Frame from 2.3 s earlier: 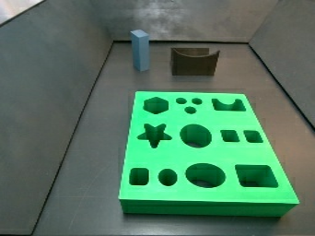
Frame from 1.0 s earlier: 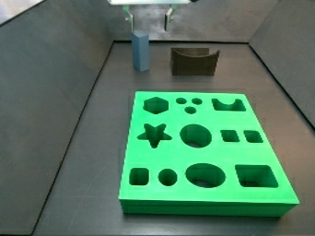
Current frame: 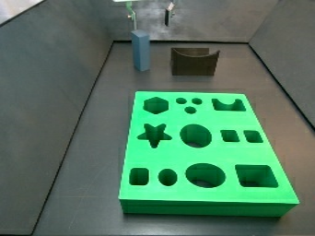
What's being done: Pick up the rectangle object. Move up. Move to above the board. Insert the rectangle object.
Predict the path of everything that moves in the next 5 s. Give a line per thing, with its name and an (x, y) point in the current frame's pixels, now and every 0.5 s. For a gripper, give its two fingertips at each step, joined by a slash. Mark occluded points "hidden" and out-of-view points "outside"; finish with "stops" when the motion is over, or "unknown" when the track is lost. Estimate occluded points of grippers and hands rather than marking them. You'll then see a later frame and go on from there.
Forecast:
blue rectangular block: (141, 50) (141, 50) (144, 50) (148, 49) (148, 49) (148, 43) (146, 28) (144, 12) (142, 2) hidden hidden
gripper: (166, 27)/(138, 30) (164, 31)/(138, 36) (163, 45)/(138, 50) (156, 46)/(145, 49) (156, 47)/(145, 50) (157, 42)/(146, 44) (156, 26)/(144, 28) (153, 6)/(141, 8) outside outside outside

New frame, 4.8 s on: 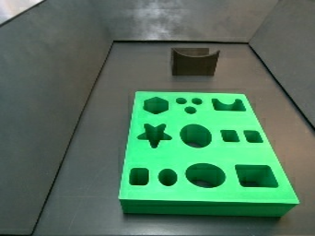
blue rectangular block: hidden hidden hidden (155, 0) (158, 1) (162, 4) (170, 14) (181, 29) (192, 43) (208, 65) (240, 91)
gripper: outside outside outside outside outside outside (160, 8)/(153, 2) (161, 25)/(154, 18) (186, 51)/(177, 40) (202, 69)/(192, 57) (237, 100)/(223, 84)

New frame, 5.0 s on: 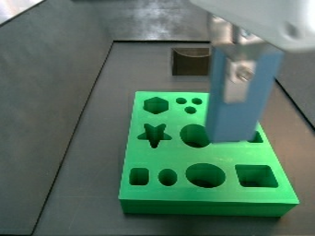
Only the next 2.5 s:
blue rectangular block: (240, 91) (267, 121) (277, 135) (281, 143) (272, 144) (269, 146)
gripper: (237, 100)/(223, 84) (269, 128)/(251, 109) (290, 147)/(271, 127) (282, 149)/(265, 129) (275, 149)/(260, 130) (268, 153)/(254, 134)

